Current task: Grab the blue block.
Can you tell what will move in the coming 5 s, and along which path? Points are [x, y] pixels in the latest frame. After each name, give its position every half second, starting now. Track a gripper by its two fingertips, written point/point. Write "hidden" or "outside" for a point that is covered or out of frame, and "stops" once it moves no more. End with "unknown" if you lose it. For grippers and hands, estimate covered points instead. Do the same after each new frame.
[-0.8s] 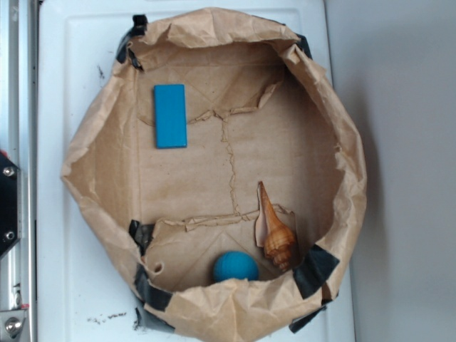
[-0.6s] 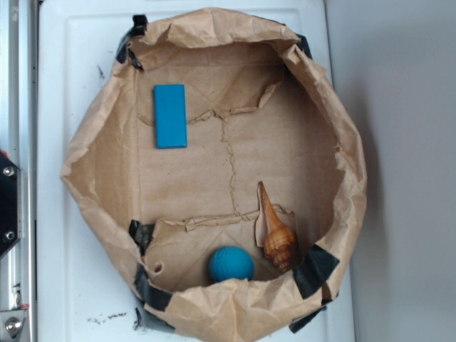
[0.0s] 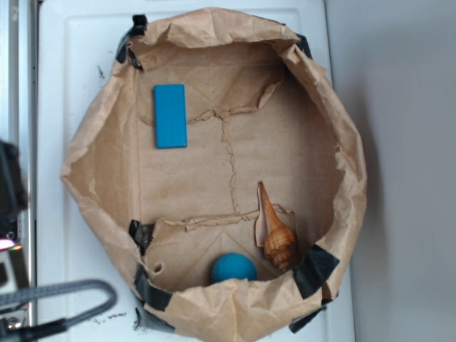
teal dimpled ball: [234, 274] [241, 289] [238, 291] [240, 287] stops
black robot gripper: outside outside [178, 107]/[237, 170] [195, 96]/[253, 150] [182, 116]/[241, 158] [178, 133]/[235, 164] [187, 141]/[239, 161] [176, 137]/[227, 156] [158, 130]/[207, 148] [144, 123]/[193, 139] [138, 119]/[187, 130]

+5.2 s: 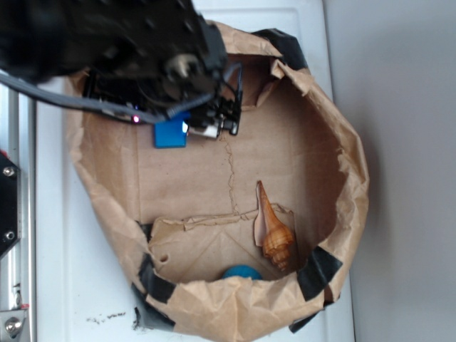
blue rectangular block: [170, 116] [173, 115] [180, 116] [187, 119] [188, 119] [189, 120] [189, 120] [189, 120] [193, 118] [198, 116] [198, 124]
black robot gripper: [138, 119]/[187, 128] [150, 129]/[196, 135] [161, 135]/[201, 141] [166, 126]/[200, 136] [168, 109]/[200, 126] [169, 98]/[202, 119] [166, 106]/[208, 126] [163, 114]/[215, 133] [169, 118]/[214, 133] [178, 120]/[213, 131] [175, 124]/[209, 141]

